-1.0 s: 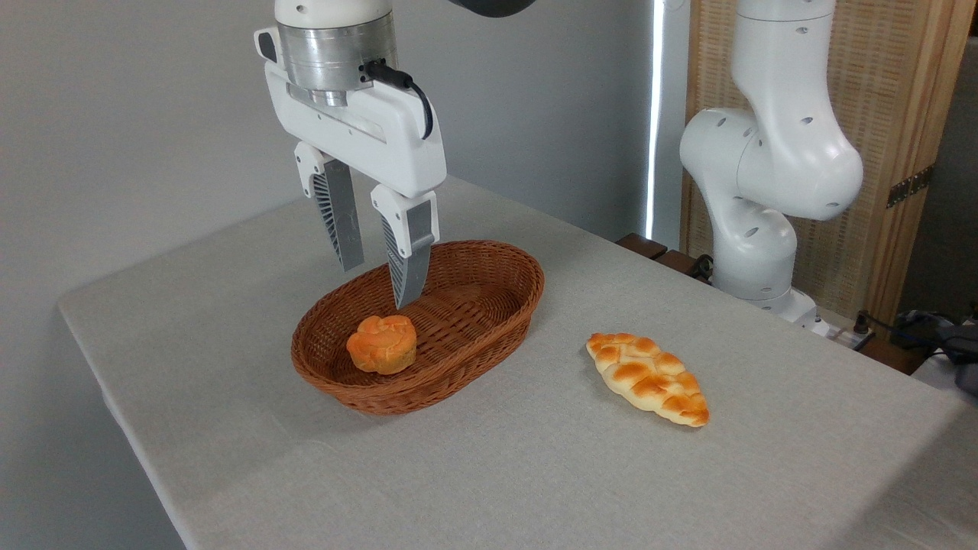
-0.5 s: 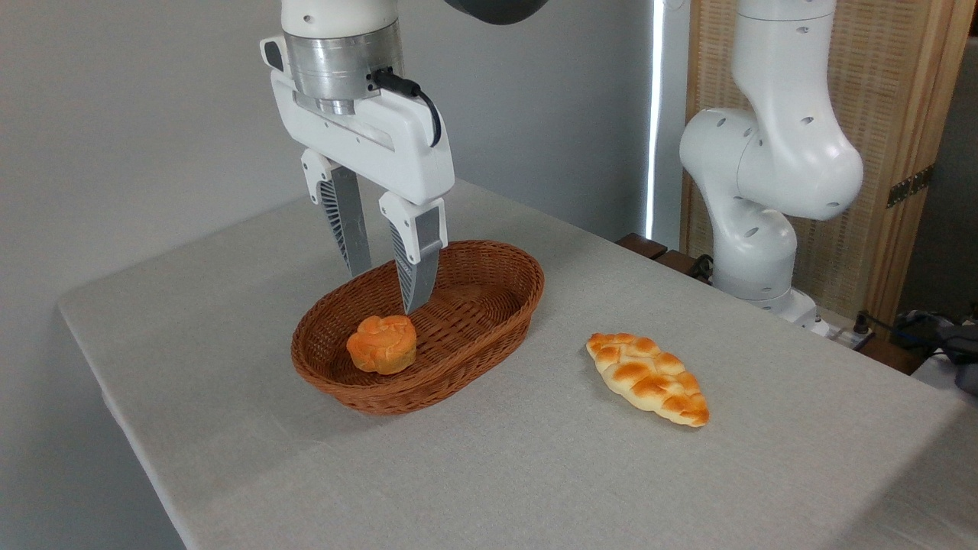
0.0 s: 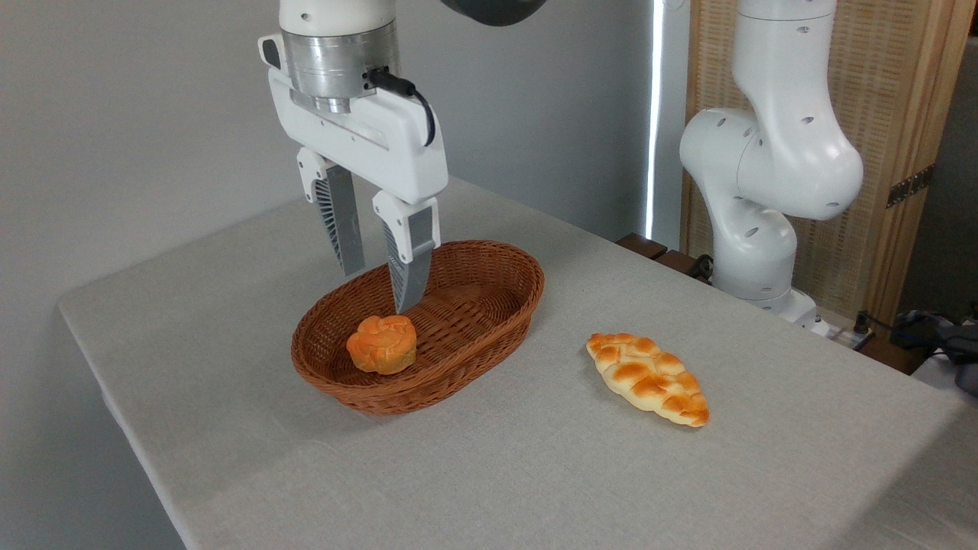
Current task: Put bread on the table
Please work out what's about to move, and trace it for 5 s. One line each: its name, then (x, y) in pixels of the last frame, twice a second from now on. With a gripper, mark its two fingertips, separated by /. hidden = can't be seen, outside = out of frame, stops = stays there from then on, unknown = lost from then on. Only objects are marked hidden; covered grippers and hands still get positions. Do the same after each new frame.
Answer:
round orange-topped bun: (382, 344) (382, 344) (382, 344) (382, 344) (382, 344) (382, 345) (377, 341) (400, 309) (437, 324) (486, 386) (537, 460)
robot gripper: (350, 275)/(400, 313) (356, 289)/(398, 327) (362, 303)/(396, 341) (366, 316)/(394, 353) (368, 325)/(394, 361) (371, 333)/(390, 353) (371, 328)/(382, 339) (391, 299)/(402, 309) (427, 308)/(440, 320) (435, 315)/(457, 333) (437, 320)/(469, 346)

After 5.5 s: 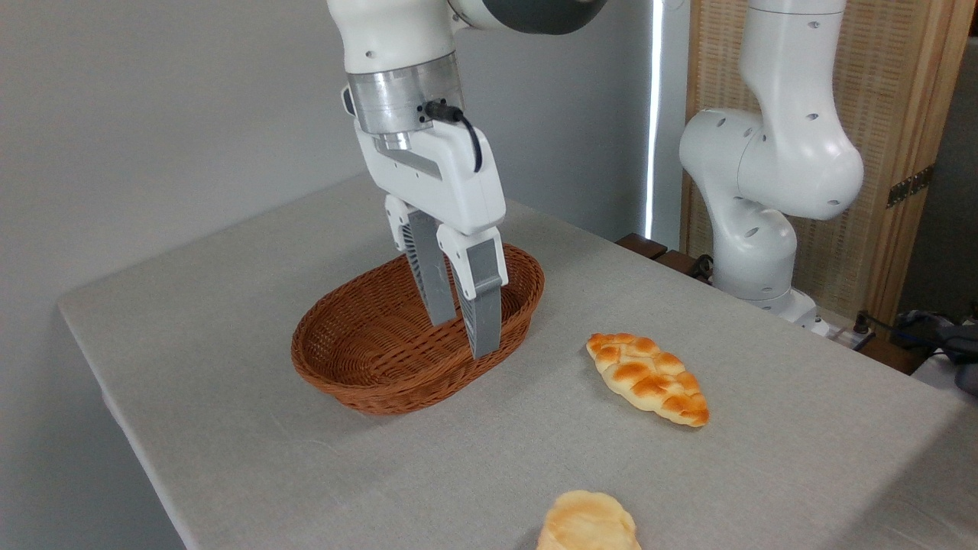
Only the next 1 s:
robot gripper: (439, 325)/(481, 359) (374, 264)/(423, 297) (345, 252)/(393, 285)

